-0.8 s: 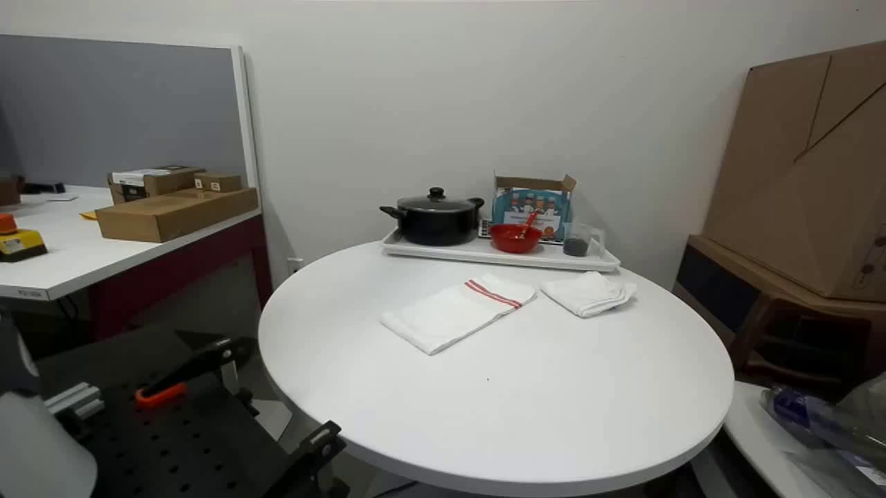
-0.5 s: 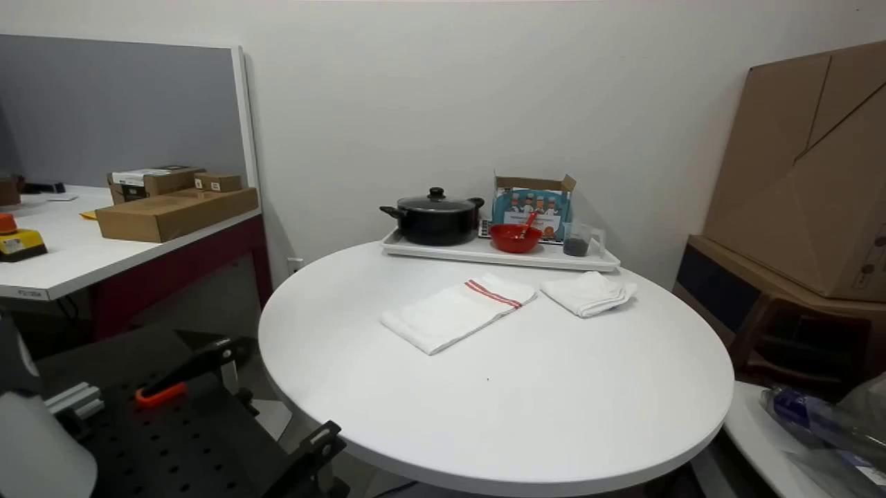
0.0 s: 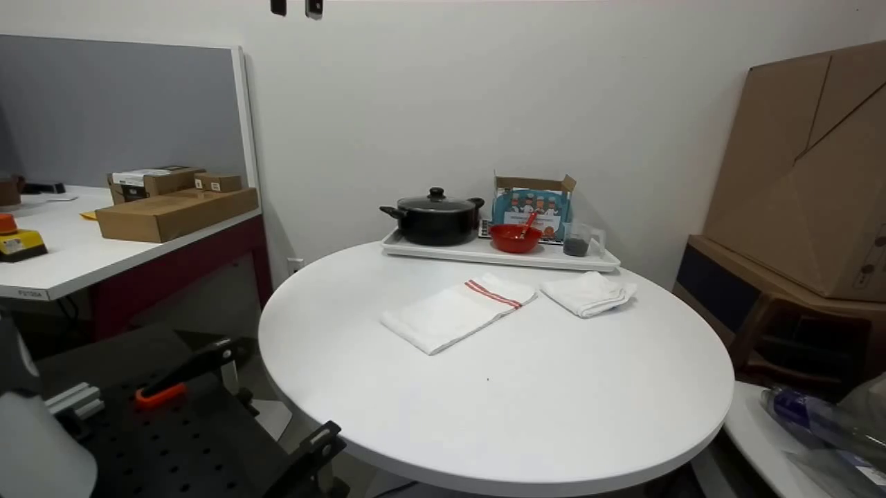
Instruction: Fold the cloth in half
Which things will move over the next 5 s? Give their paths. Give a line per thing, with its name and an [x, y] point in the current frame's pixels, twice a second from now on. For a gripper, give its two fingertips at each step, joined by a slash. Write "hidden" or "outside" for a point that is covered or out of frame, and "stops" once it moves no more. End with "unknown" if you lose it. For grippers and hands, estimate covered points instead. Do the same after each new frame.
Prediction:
white cloth with red stripes: [457, 313] [457, 313] [457, 313] [457, 313] [457, 313] [457, 313] [457, 313] [455, 312] [452, 310] [417, 310] [378, 306]
gripper: [317, 20]/[285, 17] [368, 120]/[351, 106] [403, 230]/[406, 200] [403, 256]/[429, 222] [392, 261]/[428, 231] [390, 294]/[429, 269] [390, 327]/[430, 303] [387, 345]/[422, 323] [397, 334]/[410, 326] [364, 322]/[367, 321] [293, 306]/[296, 304]

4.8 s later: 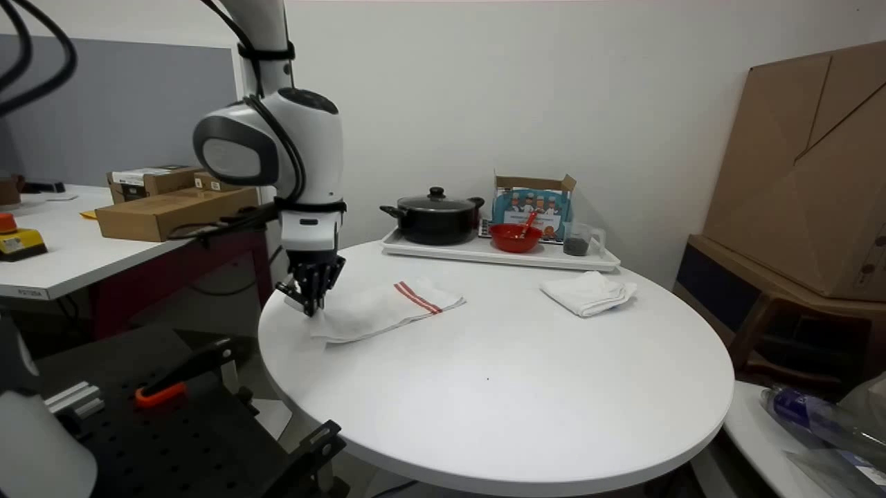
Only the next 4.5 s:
white cloth with red stripes: [382, 310] [371, 301] [360, 292] [369, 276] [376, 281] [382, 289] [384, 291] [388, 299] stops
gripper: [314, 315]/[317, 313] [295, 287]/[298, 285] [333, 256]/[335, 254] [358, 228]/[359, 227] [378, 243]/[379, 242] [390, 260]/[392, 258] [385, 257]/[388, 254] [376, 260]/[385, 246] [340, 246]/[343, 229] [338, 199]/[324, 195]

